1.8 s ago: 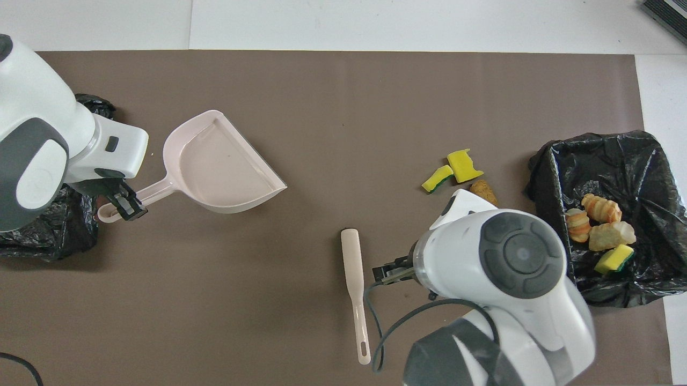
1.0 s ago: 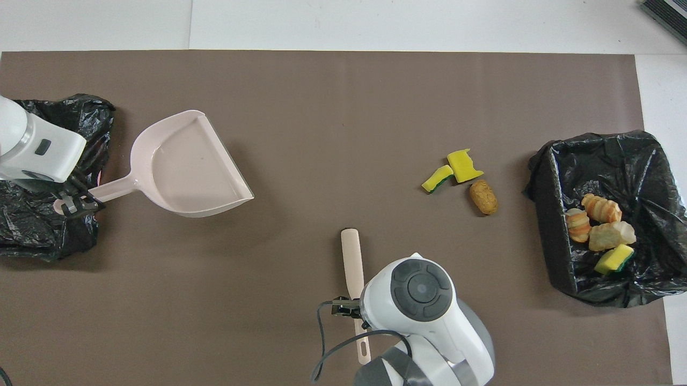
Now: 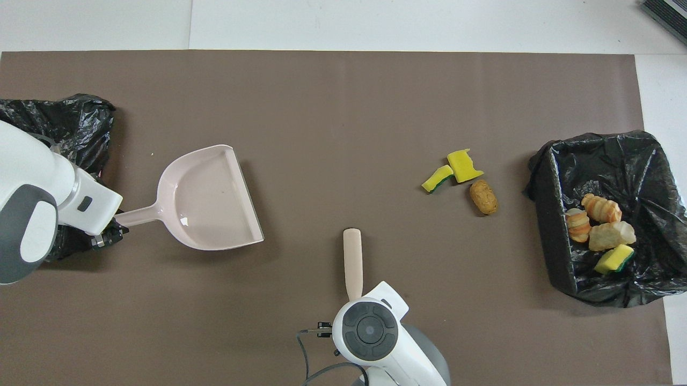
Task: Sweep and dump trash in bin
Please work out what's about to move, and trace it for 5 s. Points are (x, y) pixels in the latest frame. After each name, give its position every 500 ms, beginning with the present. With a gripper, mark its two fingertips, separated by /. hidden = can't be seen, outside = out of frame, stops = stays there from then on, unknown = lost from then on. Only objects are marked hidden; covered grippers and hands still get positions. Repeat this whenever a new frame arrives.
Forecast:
pale pink dustpan: (199, 202) (205, 195) (215, 191) (244, 190) (276, 190) (291, 191) (296, 195) (296, 196) (296, 196) (296, 195) (288, 189)
beige hand brush: (355, 292) (355, 292) (381, 278) (433, 248) (493, 216) (501, 206) (468, 207) (427, 210) (378, 216) (345, 220) (356, 219)
larger yellow sponge piece: (464, 165) (464, 165) (464, 165) (464, 165) (464, 165) (457, 163) (434, 157) (397, 156) (346, 161) (312, 164) (304, 157)
smaller yellow sponge piece: (437, 178) (437, 178) (437, 178) (437, 178) (437, 178) (435, 179) (420, 177) (386, 176) (328, 181) (286, 184) (282, 177)
brown bread nugget: (483, 196) (483, 196) (483, 196) (483, 196) (483, 196) (474, 197) (448, 198) (407, 201) (357, 210) (311, 213) (287, 203)
robot's left gripper: (120, 228)/(117, 214) (129, 223)/(125, 209) (139, 213)/(136, 198) (170, 215)/(167, 201) (218, 215)/(214, 202) (230, 219)/(225, 206) (236, 225)/(232, 212) stops
robot's right gripper: (368, 331)/(342, 330) (371, 323)/(349, 321) (378, 317)/(366, 316) (443, 284)/(430, 283) (518, 242)/(505, 242) (519, 235)/(507, 237) (483, 233)/(472, 235) (442, 240)/(432, 242) (390, 249)/(379, 251) (346, 258)/(335, 259) (378, 251)/(367, 251)

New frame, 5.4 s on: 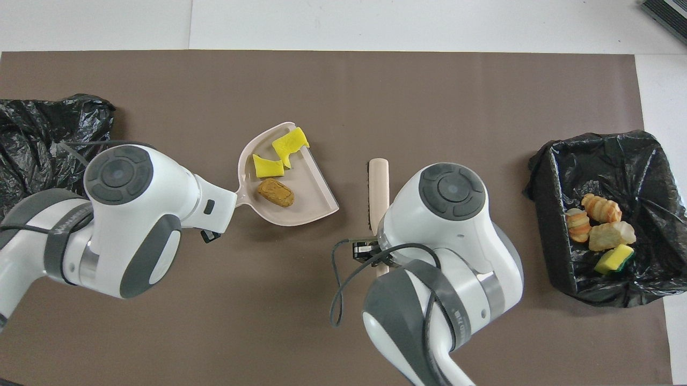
pale pink dustpan: (275, 180) (199, 175) (106, 181) (14, 193) (9, 191) (3, 216) (5, 208) hidden hidden hidden (70, 108)
beige hand brush: (380, 219) (339, 274) (311, 307) stops
larger yellow sponge piece: (290, 145) (219, 139) (130, 146) (30, 155) (2, 136) (4, 158) (19, 173) (14, 182) (9, 184) stops
smaller yellow sponge piece: (268, 166) (195, 161) (103, 167) (7, 178) hidden hidden (3, 191) (8, 213) (2, 219) stops
brown bread nugget: (275, 192) (200, 193) (105, 198) (5, 212) hidden (7, 220) (52, 191) stops
robot's left gripper: (213, 216)/(206, 203) (120, 214)/(114, 200) (11, 219)/(7, 204) outside outside outside outside outside outside outside outside
robot's right gripper: (389, 262)/(377, 262) (348, 310)/(335, 310) (322, 340)/(310, 341) (322, 339)/(310, 340) (338, 329)/(298, 331) (405, 279)/(354, 287) (499, 211)/(447, 226) (601, 171)/(545, 186) (652, 173)/(591, 176) (644, 190)/(583, 191) (641, 190)/(580, 192)

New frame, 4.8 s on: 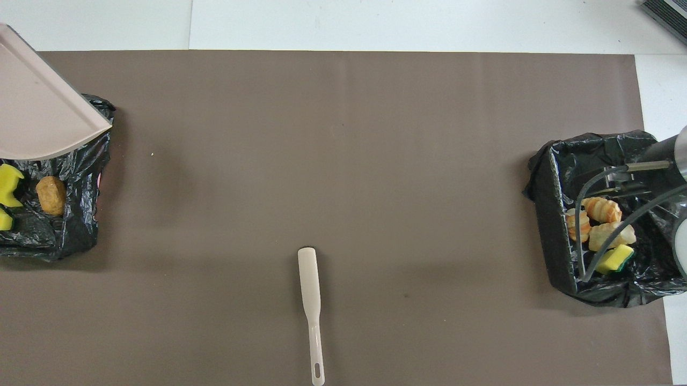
pale pink dustpan: (27, 109) (137, 105) (249, 109) (309, 135) (318, 137) (319, 139) (332, 151) (328, 150) stops
robot's left gripper: outside (98, 178)/(79, 171) (233, 184)/(217, 181) (306, 200)/(292, 199) (313, 194)/(300, 194) (317, 196)/(304, 195) (332, 207)/(319, 207) (331, 205)/(318, 206) (334, 200)/(306, 202) (303, 172)/(262, 178) (228, 161)/(182, 164)

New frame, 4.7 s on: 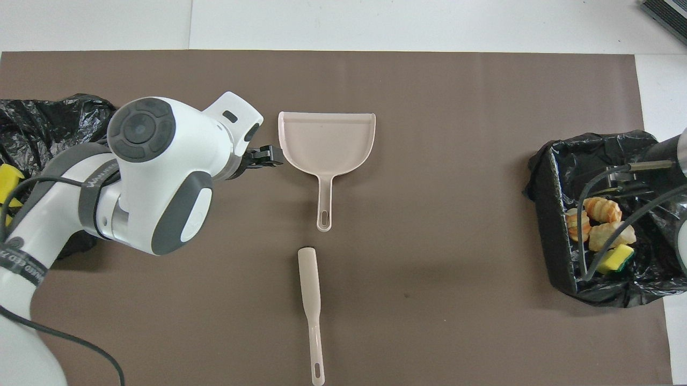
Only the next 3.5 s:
robot's left gripper: (272, 160)/(228, 166) (198, 172)/(148, 173) (147, 180)/(93, 182) (79, 188)/(19, 190) (57, 196)/outside (57, 200)/outside (35, 202)/outside (46, 201)/outside

